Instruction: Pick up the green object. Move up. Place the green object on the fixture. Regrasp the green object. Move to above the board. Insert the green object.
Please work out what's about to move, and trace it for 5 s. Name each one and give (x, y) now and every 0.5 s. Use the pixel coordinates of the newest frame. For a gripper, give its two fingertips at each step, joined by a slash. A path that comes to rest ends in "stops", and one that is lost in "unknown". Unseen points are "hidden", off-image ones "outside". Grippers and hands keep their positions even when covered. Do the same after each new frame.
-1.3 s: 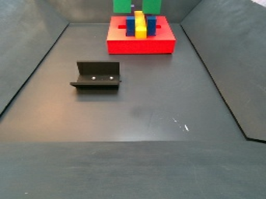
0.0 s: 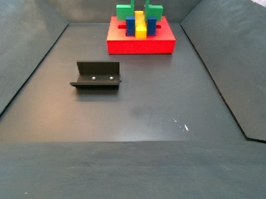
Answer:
green arch-shaped block: (140, 6) (141, 8) (141, 10) (141, 12) (141, 13) (141, 14) stops
gripper: outside outside outside outside (135, 0)/(145, 0) (135, 2)/(145, 2) stops

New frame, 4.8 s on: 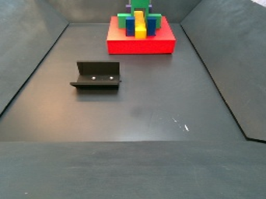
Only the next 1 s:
green arch-shaped block: (140, 15) (140, 16) (139, 25)
gripper: (133, 2)/(144, 2) (134, 3)/(144, 4) (133, 15)/(143, 15)

